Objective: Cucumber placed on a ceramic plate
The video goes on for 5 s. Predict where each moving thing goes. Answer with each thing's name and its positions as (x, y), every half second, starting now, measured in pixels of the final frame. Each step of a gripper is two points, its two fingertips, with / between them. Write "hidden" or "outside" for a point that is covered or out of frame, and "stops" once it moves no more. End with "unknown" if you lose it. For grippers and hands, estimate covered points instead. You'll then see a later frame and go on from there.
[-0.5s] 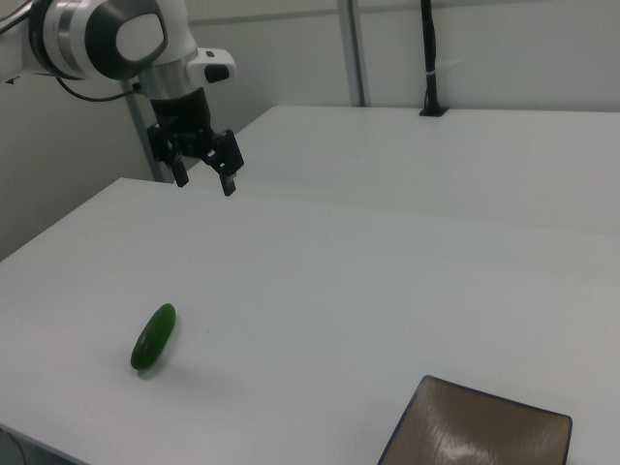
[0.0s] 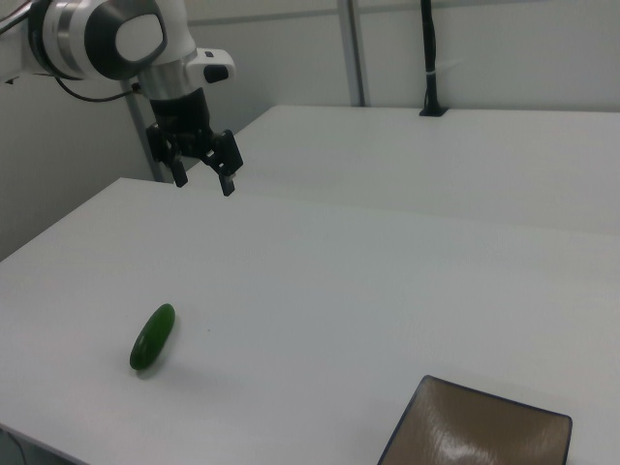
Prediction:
green cucumber: (153, 336) (153, 336) (153, 336) (153, 336) (153, 336) (153, 336) (153, 336) (153, 337) (152, 337) (150, 312) (146, 273)
gripper: (229, 194)/(186, 186) (226, 197)/(183, 189) (203, 215)/(160, 210) (179, 245)/(135, 242) (166, 278)/(123, 276) (159, 308)/(117, 307) (163, 326)/(122, 324) (171, 335)/(131, 336) (163, 340)/(143, 341) (164, 333)/(144, 333) (158, 281)/(137, 281)

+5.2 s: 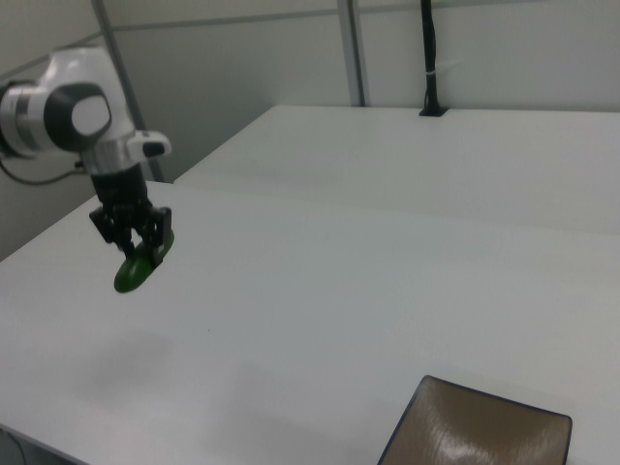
green cucumber: (144, 260) (224, 278) (303, 296) (383, 314) (425, 365) (466, 416) (484, 435) (487, 436) stops
gripper: (158, 265)/(137, 264) (197, 238)/(174, 235) (282, 258)/(256, 253) (400, 320)/(370, 315) (469, 416)/(438, 407) (490, 452)/(457, 442) (504, 433)/(437, 415) (414, 289)/(355, 272) (325, 212)/(276, 197) (250, 186)/(205, 176) (240, 192)/(196, 183)

